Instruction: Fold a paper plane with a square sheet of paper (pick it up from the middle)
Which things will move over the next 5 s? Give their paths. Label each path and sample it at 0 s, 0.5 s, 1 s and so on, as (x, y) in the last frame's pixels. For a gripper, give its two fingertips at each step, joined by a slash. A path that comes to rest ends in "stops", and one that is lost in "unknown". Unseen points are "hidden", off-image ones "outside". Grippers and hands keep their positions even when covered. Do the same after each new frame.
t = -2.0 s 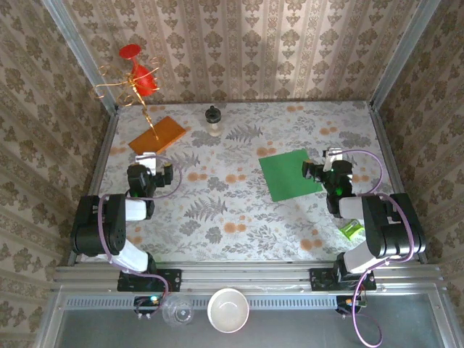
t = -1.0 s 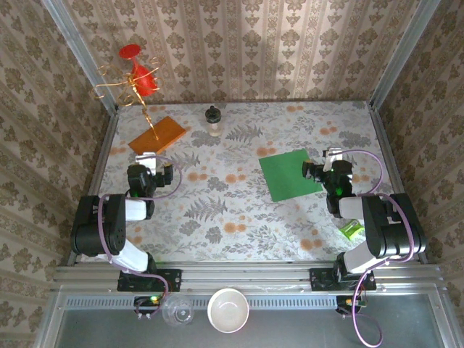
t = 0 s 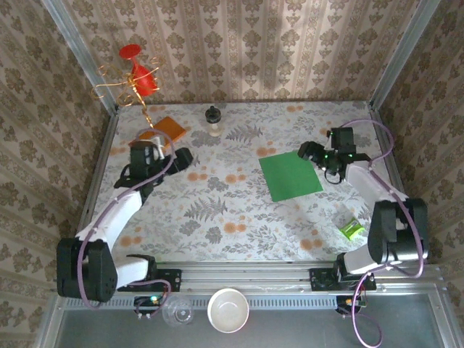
green square paper: (290, 175) (290, 175) (289, 180) (259, 196) (248, 204) (248, 204) (247, 204) (242, 201) (237, 201) (233, 199) (228, 179)
robot's left gripper: (169, 162)/(189, 154) (221, 175)/(237, 167) (222, 176)/(239, 166) (215, 184)/(231, 173) (227, 198)/(238, 191) (227, 202)/(237, 196) (226, 203)/(237, 197) (226, 202)/(241, 192) (225, 203)/(239, 193) (222, 201)/(229, 196) (225, 175)/(229, 171)
robot's right gripper: (304, 151)/(323, 161) (290, 156)/(306, 164) (291, 161)/(307, 169) (265, 180)/(281, 191) (263, 182)/(275, 188) (262, 196)/(271, 199) (261, 197)/(270, 200) (252, 196)/(260, 199) (242, 200)/(249, 203) (245, 198)/(252, 201) (251, 170)/(262, 178)

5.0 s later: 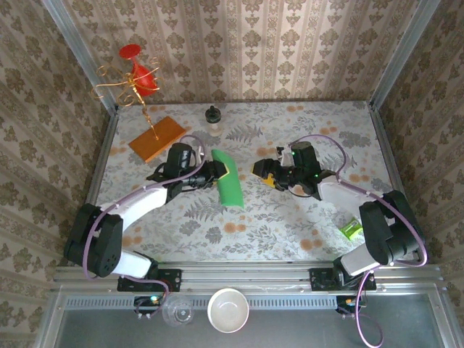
green square paper: (228, 179) (238, 172) (237, 171) (251, 167) (247, 178) (239, 195) stops
robot's left gripper: (225, 175)/(229, 171) (233, 168)/(236, 164) (231, 167)/(234, 164) (207, 176)/(219, 163) (199, 183)/(211, 167) (215, 196)/(228, 185) (223, 198)/(236, 193) (224, 199)/(232, 196) stops
robot's right gripper: (251, 170)/(263, 178) (240, 169)/(247, 176) (245, 170)/(247, 172) (260, 163)/(260, 164) (243, 166)/(244, 166) (243, 191)/(243, 192) (242, 192)/(243, 193) (249, 187)/(255, 190) (265, 187)/(271, 190) (265, 190)/(271, 193) (264, 191)/(270, 194)

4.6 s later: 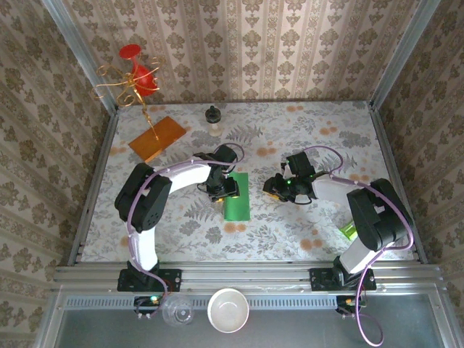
robot's left gripper: (224, 201)/(235, 199) (223, 201)/(235, 199) (223, 202)/(235, 199) (223, 202)/(235, 199) (223, 202)/(235, 199) (223, 196)/(236, 192) (233, 181)/(238, 179) (239, 193)/(240, 192) (231, 198)/(232, 197) (222, 188)/(224, 187) (234, 191)/(235, 190)
robot's right gripper: (265, 190)/(270, 193) (263, 191)/(269, 194) (256, 193)/(261, 196) (243, 191)/(246, 192) (244, 194)/(245, 195) stops

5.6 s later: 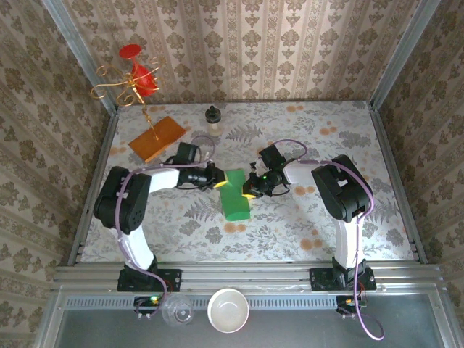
robot's left gripper: (226, 181)/(227, 180) (227, 182)/(228, 181) (219, 175)/(220, 174) (227, 179)/(228, 178) (212, 172)/(213, 171) (236, 198)/(237, 197) (231, 206)/(232, 206) (217, 207)/(218, 206) (233, 210)/(234, 209) (223, 223)/(224, 222) (231, 205)/(232, 205)

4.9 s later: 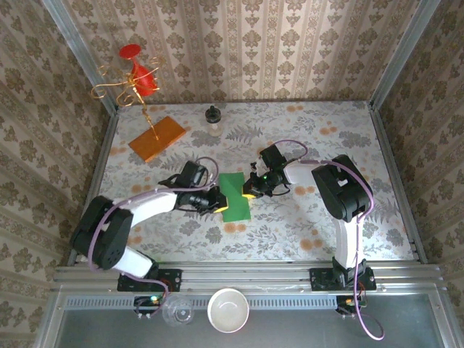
robot's left gripper: (227, 207)/(228, 206) (230, 217)/(232, 217) (221, 224)/(224, 223) (219, 198)/(227, 193) (230, 194)/(237, 190) (229, 195)/(236, 191) (227, 195)/(232, 191) (227, 195)/(231, 191) (224, 184)/(229, 180) stops
robot's right gripper: (246, 197)/(246, 197) (246, 197)/(246, 197) (245, 195)/(246, 196) (251, 181)/(258, 183) (263, 208)/(271, 212) (255, 207)/(263, 212) (252, 211)/(259, 215) stops

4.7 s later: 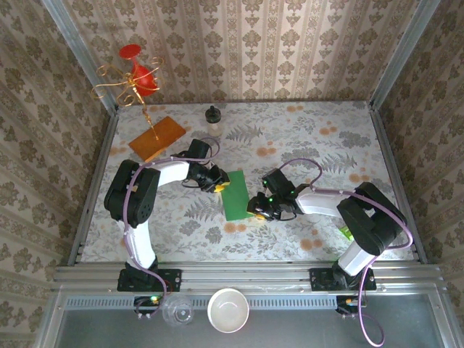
robot's right gripper: (249, 210)/(256, 213) (248, 210)/(255, 213) (243, 208)/(250, 211) (246, 207)/(253, 210) (249, 210)/(255, 213) (248, 210)/(252, 212) (249, 208)/(252, 210) (249, 206)/(253, 208) (249, 206)/(251, 207) (253, 208)/(254, 208) (251, 205)/(251, 205)

